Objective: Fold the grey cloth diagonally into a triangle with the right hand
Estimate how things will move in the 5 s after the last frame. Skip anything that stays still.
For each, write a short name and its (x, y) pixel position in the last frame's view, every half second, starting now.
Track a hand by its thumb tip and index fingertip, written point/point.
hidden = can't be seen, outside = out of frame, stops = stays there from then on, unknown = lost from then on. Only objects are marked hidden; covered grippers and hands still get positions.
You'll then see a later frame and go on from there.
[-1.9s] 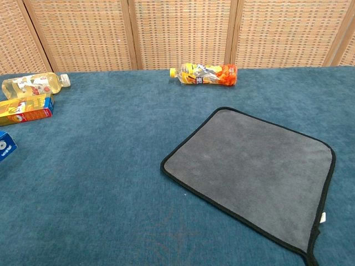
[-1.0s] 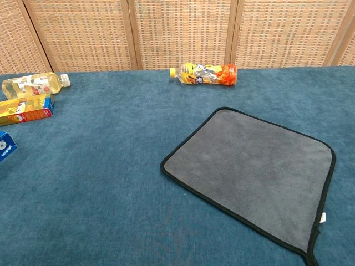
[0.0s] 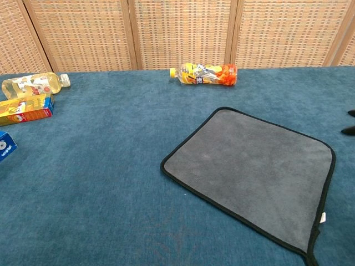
right robot hand: (354, 213)/(341, 131) (341, 263)/(297, 175) (317, 265)/(282, 188) (307, 265)/(270, 193) (294, 265)/(264, 192) (290, 259)/(264, 189) (292, 253)/(270, 186) (297, 226)/(276, 182) (303, 214)/(278, 178) (300, 216)/(279, 186) (300, 217)/(290, 199)

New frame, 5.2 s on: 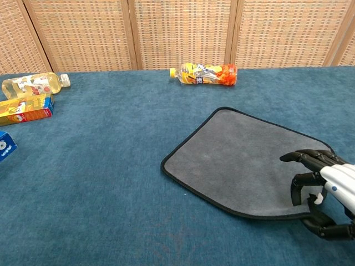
grey and green cloth: (255, 167) (253, 165) (249, 161) (246, 156) (244, 153) (242, 150) (241, 146) (241, 140) (241, 139) (244, 137) (245, 135)
right robot hand: (301, 217)/(297, 205) (295, 206)/(292, 195) (281, 178)/(281, 169) (265, 153)/(264, 144) (250, 137)/(249, 127) (236, 125)/(234, 115) (226, 115)/(224, 105) (228, 106)/(227, 96) (231, 105)/(230, 95) (236, 104)/(235, 94) (237, 102)/(236, 92)

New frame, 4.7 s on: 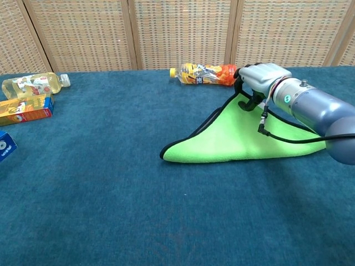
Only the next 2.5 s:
right robot hand: (239, 103)/(237, 93) (237, 102)/(236, 92) (235, 102)/(234, 93) (235, 109)/(229, 91) (245, 106)/(232, 66) (305, 114)/(290, 61)

